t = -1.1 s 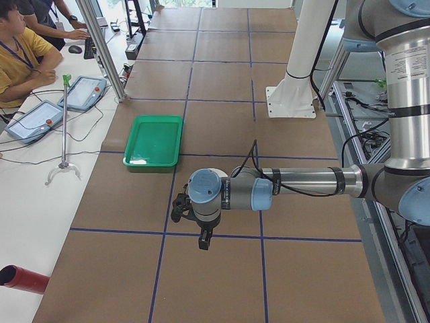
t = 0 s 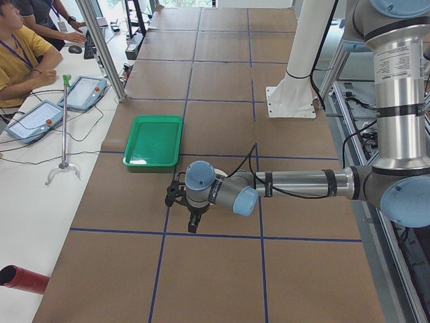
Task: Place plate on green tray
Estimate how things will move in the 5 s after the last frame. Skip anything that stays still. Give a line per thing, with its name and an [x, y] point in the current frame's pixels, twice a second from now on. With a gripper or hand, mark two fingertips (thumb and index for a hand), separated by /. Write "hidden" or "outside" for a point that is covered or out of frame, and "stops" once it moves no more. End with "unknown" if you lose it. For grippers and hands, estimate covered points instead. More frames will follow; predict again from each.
white plate with yellow utensil: [211, 186] [211, 186] [211, 186] [211, 182] [212, 172] [193, 146] [176, 138] [162, 137] [155, 137] stops
black robot gripper: [191, 232]/[193, 227] [198, 224]/[199, 218] [204, 216]/[205, 209] [207, 207]/[208, 200] [207, 198]/[208, 191] [183, 168]/[185, 162] [167, 156]/[168, 151] [154, 151]/[156, 146] [153, 153]/[154, 148] [161, 160]/[162, 155] [169, 170]/[170, 164]
hand of person in dark shirt on the left: [80, 34]/[87, 38] [80, 36]/[87, 40] [81, 38]/[88, 43] [81, 39]/[88, 44] [81, 39]/[87, 43] [80, 39]/[86, 44] [81, 39]/[87, 44] [82, 40]/[88, 44] [83, 39]/[90, 44] [85, 38]/[92, 44] [87, 38]/[94, 43]

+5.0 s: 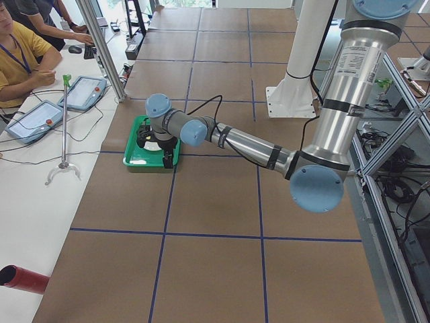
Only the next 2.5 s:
black robot gripper: [168, 168]/[169, 162] [184, 197]/[185, 191] [200, 226]/[201, 220] [212, 248]/[213, 241] [210, 246]/[211, 239] [208, 244]/[209, 237]

